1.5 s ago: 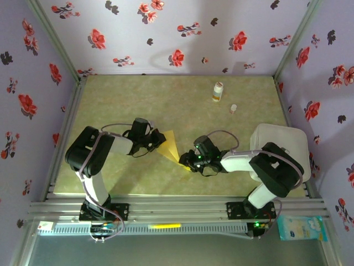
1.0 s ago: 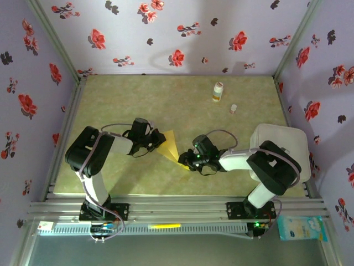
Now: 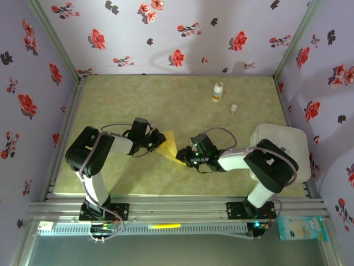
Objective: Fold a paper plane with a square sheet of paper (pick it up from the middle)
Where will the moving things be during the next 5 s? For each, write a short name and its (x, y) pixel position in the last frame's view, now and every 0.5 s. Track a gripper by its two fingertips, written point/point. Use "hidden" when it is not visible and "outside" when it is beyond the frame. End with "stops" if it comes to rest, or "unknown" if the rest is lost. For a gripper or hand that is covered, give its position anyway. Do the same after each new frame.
yellow folded paper: (169, 146) (176, 140) (183, 133) (201, 121) (194, 135) (187, 142) (184, 145) (182, 146) (181, 146) stops
robot's left gripper: (166, 140)/(166, 140) (164, 139)/(167, 137) (152, 129)/(158, 126) (134, 132)/(146, 129) (126, 132)/(141, 127) (123, 134)/(139, 128) (121, 134)/(138, 128) (122, 138)/(137, 130) (132, 135)/(142, 130) (155, 136)/(160, 133) (171, 137)/(175, 135)
robot's right gripper: (176, 158)/(178, 159) (178, 159)/(179, 159) (190, 148)/(190, 148) (211, 140)/(211, 140) (204, 146)/(205, 146) (184, 163)/(188, 159) (192, 148)/(195, 148) (185, 154)/(186, 155) (182, 155)/(183, 156) (178, 155)/(179, 156) (182, 147)/(185, 150)

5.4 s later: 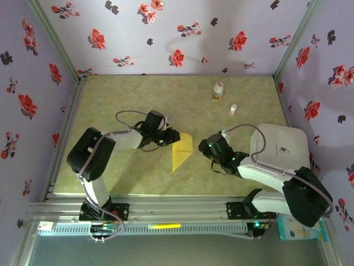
robot's left gripper: (178, 140)/(180, 139) (177, 145)/(178, 145) (176, 145)/(177, 145) (176, 145)/(177, 145) (176, 145)/(177, 145) (176, 145)/(177, 145) (176, 146)/(177, 145) (176, 146)/(177, 145) (176, 146)/(176, 146) (176, 141)/(177, 140) (179, 146)/(179, 146)
robot's right gripper: (202, 144)/(208, 149) (195, 146)/(201, 150) (193, 147)/(197, 151) (193, 147)/(196, 150) (191, 147)/(194, 149) (188, 145)/(191, 148) (187, 143)/(190, 146) (186, 144)/(189, 146) (187, 143)/(188, 144) (190, 143)/(190, 143) (190, 145)/(191, 145)

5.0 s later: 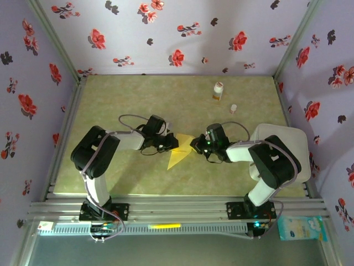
robot's left gripper: (179, 146)/(179, 146) (179, 148)/(179, 148) (179, 148)/(179, 148) (176, 147)/(180, 145) (177, 152)/(184, 155) (177, 153)/(184, 158) (176, 152)/(180, 156) stops

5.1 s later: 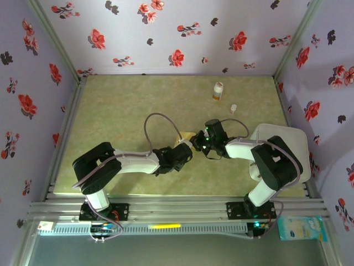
yellow folded paper: (182, 146) (183, 146) (185, 146) (187, 146) (188, 147) (190, 146) (190, 146) (188, 146) stops
robot's left gripper: (178, 154)/(179, 154) (179, 155)/(179, 155) (180, 155)/(180, 155) (183, 155)/(183, 155) (185, 156)/(185, 156) (187, 155)/(187, 155) (182, 155)/(182, 155) (181, 156)/(181, 156) stops
robot's right gripper: (189, 143)/(189, 143) (192, 141)/(195, 144) (202, 139)/(206, 143) (202, 141)/(206, 145) (199, 141)/(202, 145) (194, 146)/(198, 149) (195, 140)/(199, 144) (192, 140)/(196, 146) (193, 143)/(196, 146) stops

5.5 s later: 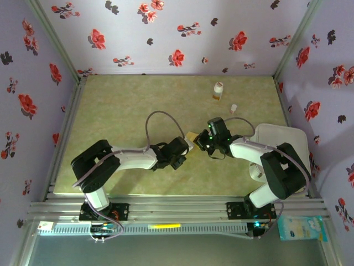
yellow folded paper: (186, 145) (187, 146) (187, 146) (190, 146) (192, 148) (193, 149) (184, 145) stops
robot's left gripper: (178, 152)/(182, 157) (179, 152)/(180, 153) (180, 152)/(180, 152) (182, 154)/(182, 154) (186, 157)/(186, 157) (187, 158)/(187, 158) (178, 155)/(178, 155) (181, 150)/(181, 150) (182, 153)/(182, 153) (183, 154)/(183, 154) (185, 153)/(185, 153)
robot's right gripper: (195, 142)/(195, 142) (195, 141)/(195, 141) (195, 140)/(197, 142) (207, 135)/(212, 141) (210, 142)/(215, 148) (206, 145)/(211, 150) (203, 146)/(207, 150) (195, 145)/(197, 147) (193, 144)/(193, 144) (189, 141)/(189, 141) (189, 142)/(189, 142)

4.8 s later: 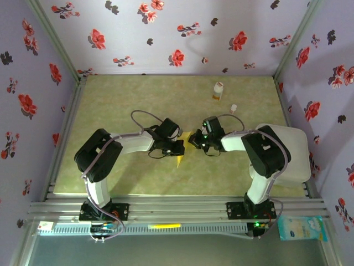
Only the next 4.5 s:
robot's right gripper: (189, 142)/(189, 142) (189, 142)/(189, 142) (190, 141)/(191, 142) (195, 144)/(196, 145) (187, 144)/(187, 144) (183, 142)/(183, 142) (184, 141)/(184, 141) (184, 141)/(185, 141) (182, 143)/(182, 143) (185, 139)/(185, 139)

